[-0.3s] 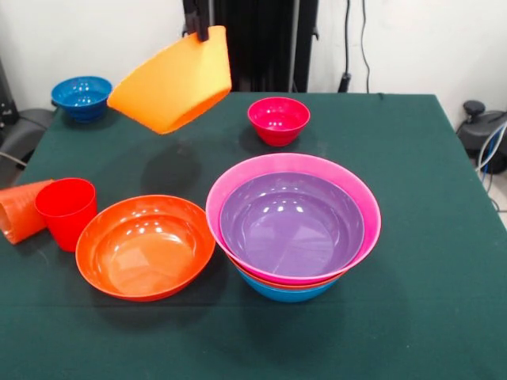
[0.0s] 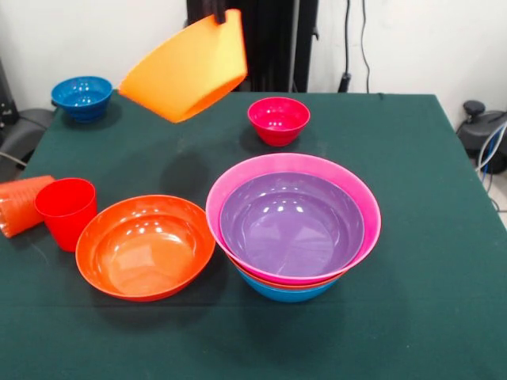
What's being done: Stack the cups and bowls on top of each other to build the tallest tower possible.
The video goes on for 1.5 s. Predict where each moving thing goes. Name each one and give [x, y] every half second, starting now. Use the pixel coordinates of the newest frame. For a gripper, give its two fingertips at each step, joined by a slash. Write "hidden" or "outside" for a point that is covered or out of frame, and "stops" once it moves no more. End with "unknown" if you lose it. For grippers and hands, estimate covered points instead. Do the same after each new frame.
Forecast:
light orange bowl: [189, 68] [236, 25] [248, 2] [230, 0]
orange ribbed cup: [21, 205] [17, 195] [14, 190] [14, 191]
gripper: [233, 12]/[233, 12] outside outside outside

